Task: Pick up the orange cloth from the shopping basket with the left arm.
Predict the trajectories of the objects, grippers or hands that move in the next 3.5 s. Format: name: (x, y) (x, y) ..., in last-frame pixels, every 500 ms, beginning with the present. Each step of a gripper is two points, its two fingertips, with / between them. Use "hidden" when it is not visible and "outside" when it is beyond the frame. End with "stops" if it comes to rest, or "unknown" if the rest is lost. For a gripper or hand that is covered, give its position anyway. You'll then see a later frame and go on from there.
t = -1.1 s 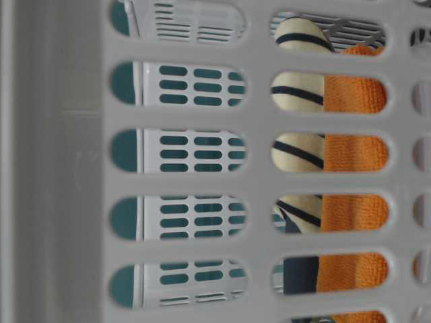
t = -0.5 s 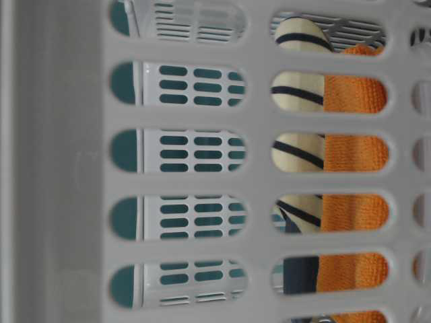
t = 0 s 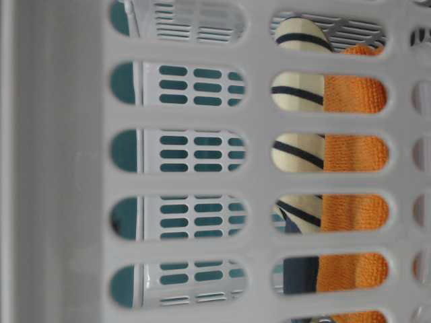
orange cloth: (364, 190) (364, 190) (363, 191) (362, 193) (215, 178) (75, 195) (81, 196) (84, 194)
black two-finger gripper: (114, 183)/(120, 222) (241, 168)/(239, 189) (348, 172)/(345, 184) (372, 181)/(371, 190) (273, 176)/(271, 188) outside outside outside

